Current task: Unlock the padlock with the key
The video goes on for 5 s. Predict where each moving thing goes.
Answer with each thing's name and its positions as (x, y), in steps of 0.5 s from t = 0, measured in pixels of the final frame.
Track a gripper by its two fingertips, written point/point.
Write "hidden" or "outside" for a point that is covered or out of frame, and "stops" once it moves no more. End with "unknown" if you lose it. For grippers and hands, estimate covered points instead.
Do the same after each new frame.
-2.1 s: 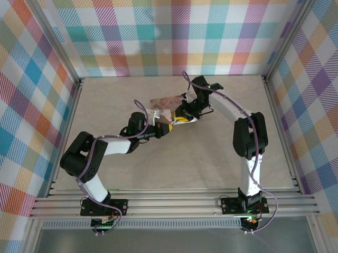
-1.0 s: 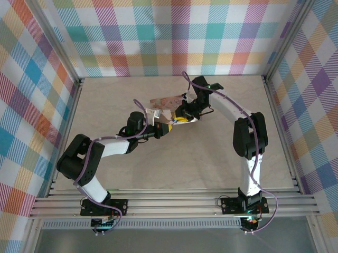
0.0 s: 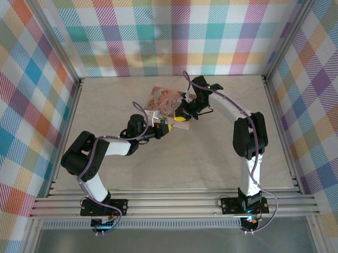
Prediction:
small metal key: (172, 125) (168, 125) (167, 116) (167, 112) (167, 111) (167, 111) (168, 110) (167, 113) (159, 123) (153, 131) (152, 134)
robot's left gripper: (171, 127)/(171, 127) (167, 128)/(167, 128) (164, 115)/(164, 115) (165, 112)/(165, 112) (163, 111)/(164, 110) (162, 109)/(163, 108) (166, 113)/(167, 112) (167, 113)/(167, 113) (157, 124)/(157, 124) (151, 133)/(151, 133) (150, 134)/(150, 134)
robot's right gripper: (175, 119)/(175, 119) (173, 115)/(177, 118) (169, 107)/(173, 110) (166, 109)/(167, 110) (166, 109)/(166, 109) (165, 108)/(166, 108) (165, 108)/(165, 108) (165, 107)/(166, 108) (167, 109)/(171, 111) (168, 130)/(173, 131) (176, 121)/(183, 122)

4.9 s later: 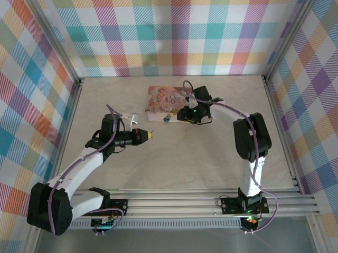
pink illustrated box: (170, 104) (170, 104) (170, 104) (168, 102) (168, 101) (169, 102) (176, 109) (176, 112) stops
small blue padlock: (167, 119) hidden hidden hidden hidden hidden hidden hidden (178, 125) hidden hidden
small metal key: (152, 133) (151, 135) (150, 135) (148, 135) (146, 136) (145, 137) (149, 134) (156, 128) (161, 128) (157, 130) (153, 133)
robot's left gripper: (150, 134)/(150, 134) (148, 136)/(148, 136) (147, 137)/(147, 137) (147, 136)/(147, 136) (144, 137)/(144, 137) (142, 139)/(142, 139) (147, 136)/(147, 136) (155, 129)/(155, 129) (159, 129)/(159, 129) (156, 132)/(156, 132) (152, 134)/(152, 134)
robot's right gripper: (177, 119)/(182, 121) (165, 125)/(175, 124) (167, 120)/(177, 120) (167, 118)/(176, 118) (167, 118)/(173, 117) (171, 119)/(174, 119) (181, 124)/(185, 124) (178, 124)/(181, 124) (175, 123)/(178, 124) (177, 131)/(180, 131) (179, 130)/(186, 129)

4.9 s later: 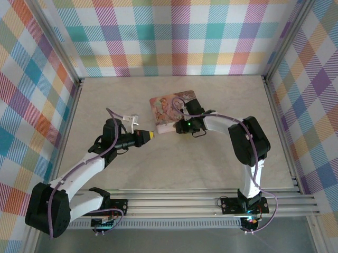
pink illustrated box: (174, 111) (175, 111) (174, 110) (173, 108) (173, 106) (174, 105) stops
robot's right gripper: (178, 129)/(184, 129) (178, 129)/(186, 128) (173, 129)/(182, 126) (172, 125)/(179, 124) (173, 124)/(176, 124) (176, 122)/(183, 120) (172, 122)/(182, 120) (174, 121)/(183, 120) (175, 119)/(182, 118) (176, 118)/(180, 118) (176, 119)/(179, 118)

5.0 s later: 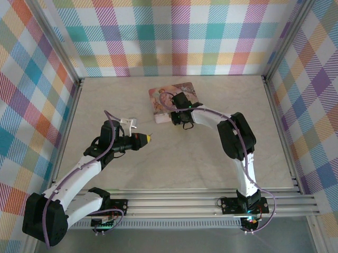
pink illustrated box: (174, 103) (175, 106) (177, 110) (178, 113) (178, 112) (179, 111) (181, 110) stops
small blue padlock: hidden hidden hidden (180, 124) (178, 122) (178, 120) (179, 118) stops
small metal key: (151, 136) (158, 135) (164, 133) (170, 132) (172, 128) (173, 124) (175, 121) stops
robot's left gripper: (149, 138)/(149, 138) (155, 135)/(155, 135) (163, 131)/(163, 131) (169, 134)/(169, 134) (171, 130)/(171, 130) (173, 125)/(173, 125) (174, 123)/(174, 123) stops
robot's right gripper: (176, 119)/(179, 118) (180, 121)/(184, 121) (180, 123)/(184, 124) (177, 122)/(181, 123) (176, 118)/(180, 119) (176, 118)/(179, 120) (177, 116)/(180, 118) stops

